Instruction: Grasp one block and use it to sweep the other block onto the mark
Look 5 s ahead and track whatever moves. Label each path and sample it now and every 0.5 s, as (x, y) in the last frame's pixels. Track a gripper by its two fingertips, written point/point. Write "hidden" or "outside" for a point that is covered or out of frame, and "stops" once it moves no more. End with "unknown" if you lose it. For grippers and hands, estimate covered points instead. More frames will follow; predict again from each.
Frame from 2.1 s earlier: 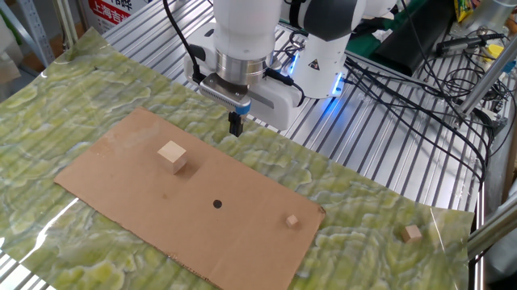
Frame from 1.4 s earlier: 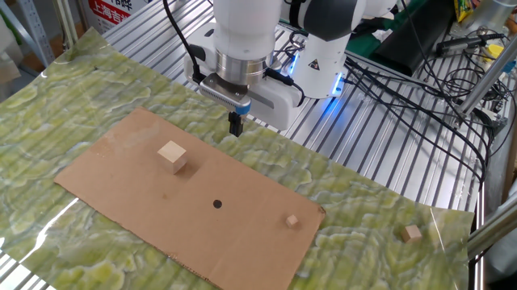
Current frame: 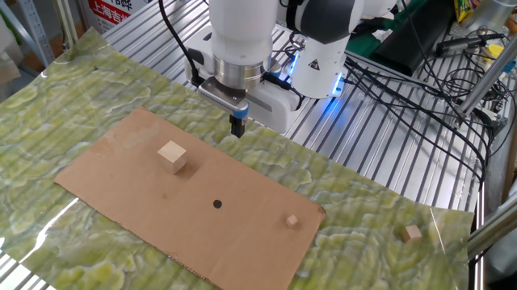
gripper: (237, 134)/(237, 134) (237, 134)/(237, 134) (238, 137)/(238, 137) (241, 139)/(241, 139) (258, 151)/(258, 151) (259, 152)/(259, 152) (259, 152)/(259, 152) (259, 152)/(259, 152) (258, 152)/(258, 152) (255, 151)/(255, 151) (250, 148)/(250, 148)

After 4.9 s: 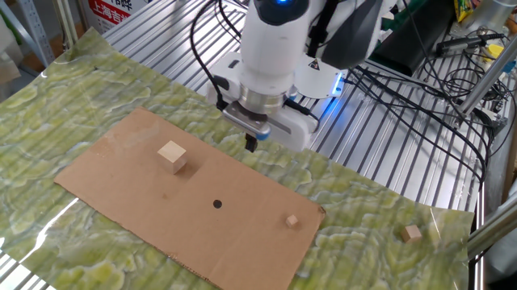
gripper: (252, 149)/(252, 149) (247, 148)/(247, 148) (247, 147)/(247, 147) (236, 149)/(236, 149) (212, 145)/(212, 145) (212, 145)/(212, 145) (212, 145)/(212, 145) (178, 133)/(197, 145) (169, 134)/(200, 153) (185, 147)/(217, 165) (176, 141)/(207, 159)

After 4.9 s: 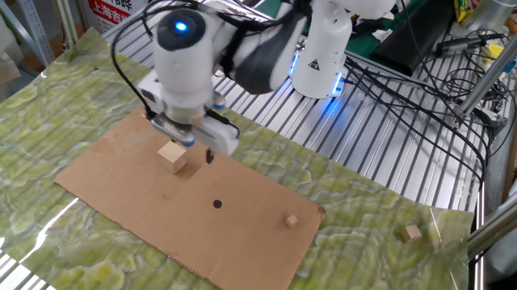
gripper: (178, 143)/(209, 161) (167, 134)/(197, 152) (168, 136)/(197, 153) (167, 136)/(195, 156) (159, 141)/(187, 160) (158, 144)/(186, 163) (157, 148)/(184, 166) stops

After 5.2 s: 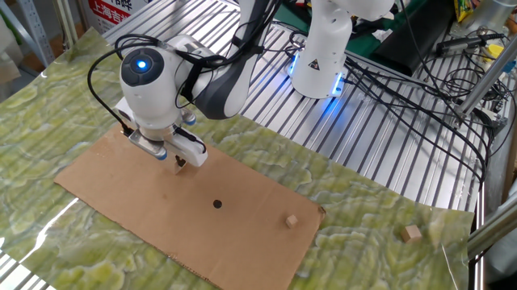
large wooden block: (173, 158) (173, 158) (177, 158) (190, 158) (205, 159) (208, 159) (226, 162) (255, 165) (284, 168) (301, 169) (315, 170)
gripper: (159, 150)/(186, 167) (159, 150)/(186, 167) (171, 153)/(186, 163) (185, 152)/(200, 163) (198, 151)/(213, 164) (198, 150)/(213, 162) (217, 152)/(231, 166) (248, 155)/(262, 169) (275, 158)/(288, 172) (299, 161)/(314, 174) (306, 162)/(322, 174)

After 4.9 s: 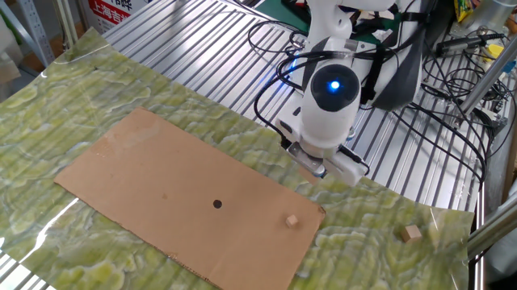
large wooden block: (313, 169) (320, 176) (326, 188) (328, 201) (321, 208) (315, 213) (310, 216) (307, 218) (304, 218) (299, 216) (295, 213)
small wooden block: (292, 221) (292, 221) (292, 221) (292, 221) (292, 221) (292, 221) (292, 221) (292, 221) (289, 221) (284, 220) (279, 220)
gripper: (305, 161)/(320, 174) (311, 166)/(326, 179) (318, 175)/(333, 189) (324, 188)/(339, 203) (316, 197)/(329, 212) (313, 202)/(325, 218) (311, 205)/(320, 222) (308, 207)/(315, 225) (304, 208)/(310, 226) (296, 205)/(300, 223) (293, 204)/(297, 221)

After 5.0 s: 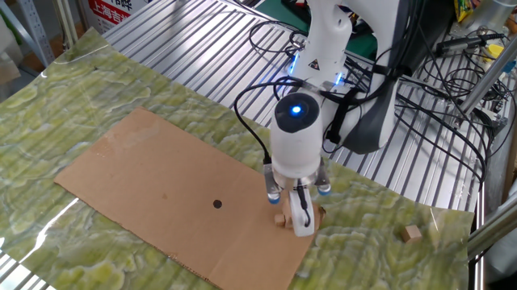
large wooden block: (295, 213) (296, 213) (297, 213) (296, 213) (269, 225) (270, 226) (272, 228) stops
gripper: (293, 204)/(297, 221) (295, 203)/(296, 221) (294, 201)/(299, 219) (294, 200)/(299, 218) (277, 210)/(280, 229) (265, 213)/(265, 232) (272, 216)/(267, 234) (275, 218)/(267, 235) stops

